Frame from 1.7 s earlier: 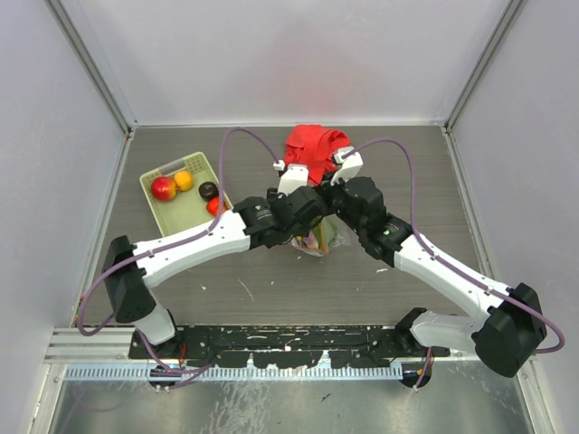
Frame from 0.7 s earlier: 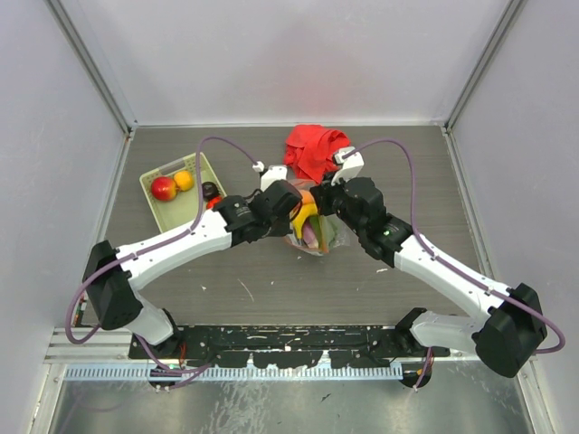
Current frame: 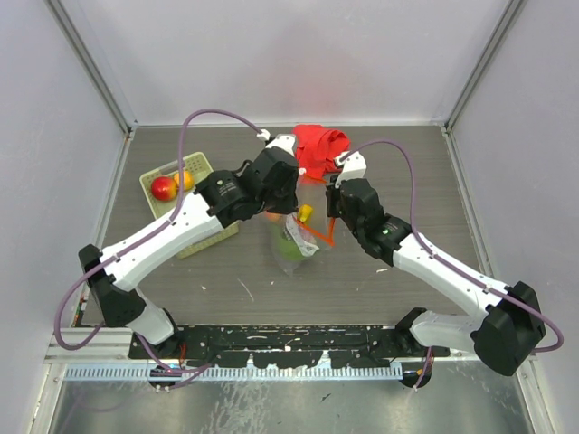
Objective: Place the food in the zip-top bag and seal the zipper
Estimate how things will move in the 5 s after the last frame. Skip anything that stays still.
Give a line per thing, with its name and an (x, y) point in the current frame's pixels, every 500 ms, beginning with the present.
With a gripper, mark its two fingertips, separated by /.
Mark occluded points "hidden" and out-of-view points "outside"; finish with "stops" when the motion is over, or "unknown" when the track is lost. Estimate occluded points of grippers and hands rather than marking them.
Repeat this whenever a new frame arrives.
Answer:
clear zip-top bag with orange zipper: (300, 224) (310, 219) (320, 213) (325, 214) (328, 216) (328, 217) (328, 217) (327, 218) stops
yellow banana: (305, 213) (313, 203) (322, 195) (327, 196) stops
purple eggplant: (304, 234) (314, 224) (324, 215) (329, 215) (332, 217) (333, 218) (333, 218) (332, 220) (330, 221) (324, 223) (322, 225)
robot's left gripper: (294, 201)/(296, 201) (284, 205)/(285, 205) (290, 202)/(292, 202) (292, 213)/(295, 213) (274, 211)/(291, 212) (219, 201)/(249, 194) (171, 206)/(203, 194) (160, 198)/(190, 187) (149, 190)/(173, 178) (156, 193)/(179, 181) (162, 195)/(181, 183)
robot's right gripper: (329, 192)/(329, 192) (335, 191)/(335, 191) (342, 179)/(342, 179) (343, 185)/(343, 185) (343, 184)/(343, 184) (341, 184)/(341, 184) (339, 185)/(339, 185) (333, 188)/(333, 188) stops

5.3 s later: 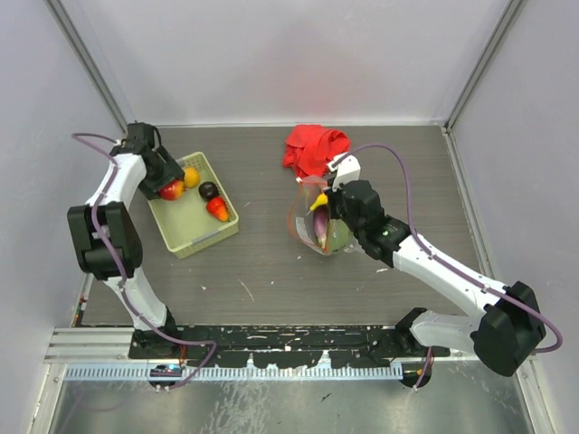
clear zip-top bag with orange zipper: (323, 218) (325, 219) (327, 219) (330, 220) (330, 222) (332, 225) (334, 225) (332, 225) (330, 226) stops
red-yellow apple: (170, 188) (202, 195) (241, 202) (279, 210) (309, 212) (318, 212) (322, 219) (320, 232) (315, 238) stops
robot's left gripper: (162, 196)/(181, 181) (187, 204)/(206, 188) (233, 200)/(253, 191) (273, 205)/(295, 204) (301, 211)/(325, 215) (310, 213)/(333, 217) (312, 217)/(338, 221) (307, 215)/(337, 219) (283, 219)/(312, 218) (282, 235)/(295, 234) (291, 242)/(292, 242)

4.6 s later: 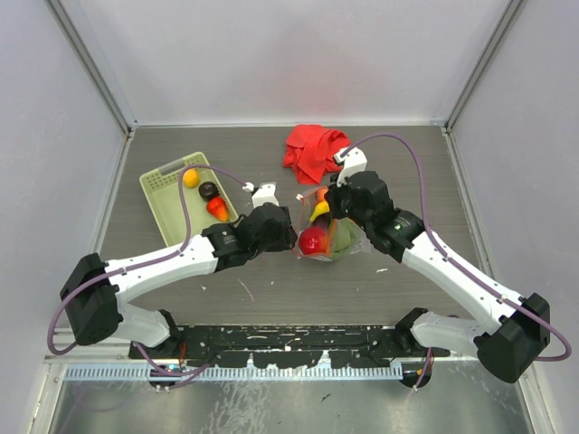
clear zip-top bag with orange zipper: (328, 226) (327, 225) (314, 224) (308, 219) (313, 217) (319, 220) stops
red-yellow apple: (313, 241) (312, 237) (313, 233) (318, 220) (325, 212) (331, 214) stops
yellow banana: (325, 209) (324, 208) (311, 214) (307, 207) (317, 201) (324, 204) stops
purple eggplant: (322, 230) (321, 228) hidden (301, 221) (305, 222) (311, 225) (314, 228) stops
robot's left gripper: (283, 237)/(296, 236) (291, 241)/(292, 241) (302, 219)/(302, 219) (282, 219)/(283, 219) (278, 215)/(278, 215) (282, 221)/(283, 221) (268, 213)/(284, 212) (219, 205)/(248, 196) (196, 214)/(222, 199) (203, 218)/(223, 205) (207, 216)/(221, 207)
robot's right gripper: (326, 195)/(326, 195) (327, 195)/(327, 195) (331, 194)/(331, 194) (334, 190)/(334, 190) (334, 177)/(334, 177) (337, 181)/(337, 181) (335, 183)/(335, 183) (333, 184)/(333, 184) (331, 185)/(331, 185) stops

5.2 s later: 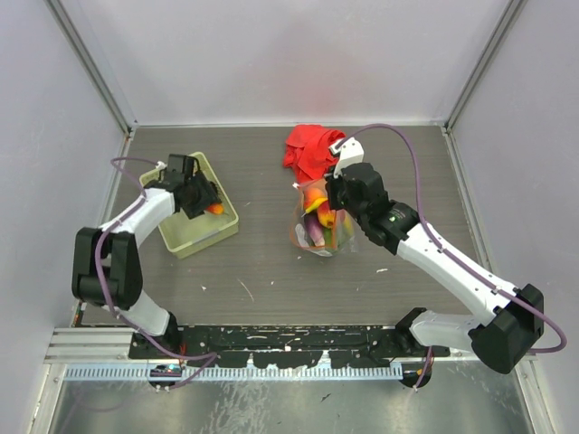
red-orange pepper: (212, 203) (218, 200) (262, 220) (300, 218) (308, 215) (308, 213) (307, 212) (307, 220) stops
robot's left gripper: (205, 211)/(218, 202) (212, 209)/(226, 200) (256, 224)/(270, 223) (291, 216)/(306, 224) (302, 209)/(317, 218) (299, 205)/(320, 217) (292, 206)/(318, 218) (266, 198)/(296, 205) (212, 199)/(244, 191) (188, 208)/(212, 190) (194, 203)/(210, 186)

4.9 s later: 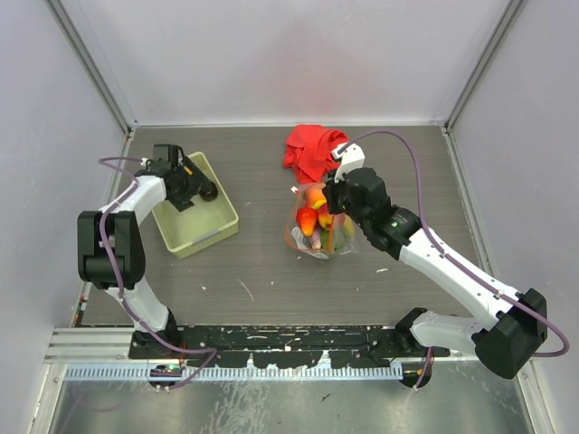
dark plum: (208, 190) (207, 194) (207, 199) (205, 200) (228, 202) (268, 225) (299, 229) (307, 228) (306, 227) (305, 232) (309, 236)
yellow banana: (327, 207) (327, 207) (327, 207) (327, 207) (327, 207) (327, 207) (328, 208) (333, 214) stops
purple eggplant: (314, 233) (313, 233) (313, 233) (312, 233) (312, 233) (311, 234) (310, 234) (305, 233) (303, 230) stops
robot's left gripper: (193, 203)/(210, 186) (198, 200)/(213, 185) (200, 203)/(212, 190) (197, 203)/(209, 190) (220, 200)/(235, 192) (261, 215)/(278, 215) (292, 214)/(310, 220) (302, 200)/(321, 209) (300, 189)/(320, 197) (293, 185)/(321, 195) (283, 190)/(313, 198)

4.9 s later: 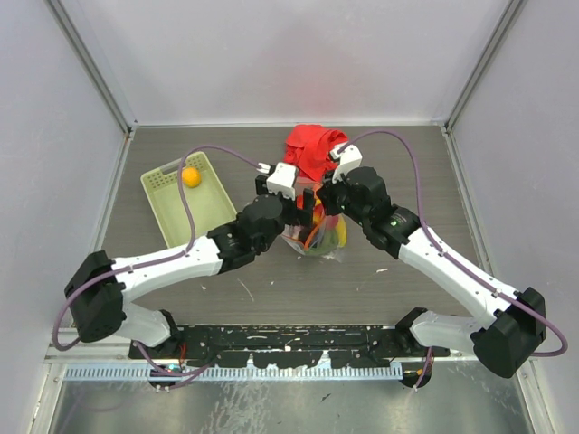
small orange: (191, 176) (191, 176) (191, 176) (191, 176) (191, 176) (191, 177) (190, 179) (189, 180) (193, 183) (208, 189) (231, 196)
robot's left gripper: (284, 189)/(314, 198) (254, 197)/(287, 202) (205, 199)/(238, 193) (173, 204)/(202, 188) (174, 195)/(199, 178) (176, 185)/(199, 171) (179, 183)/(195, 173) (180, 188)/(198, 177) (184, 193)/(198, 185) (198, 195)/(213, 187) (228, 201)/(244, 197)

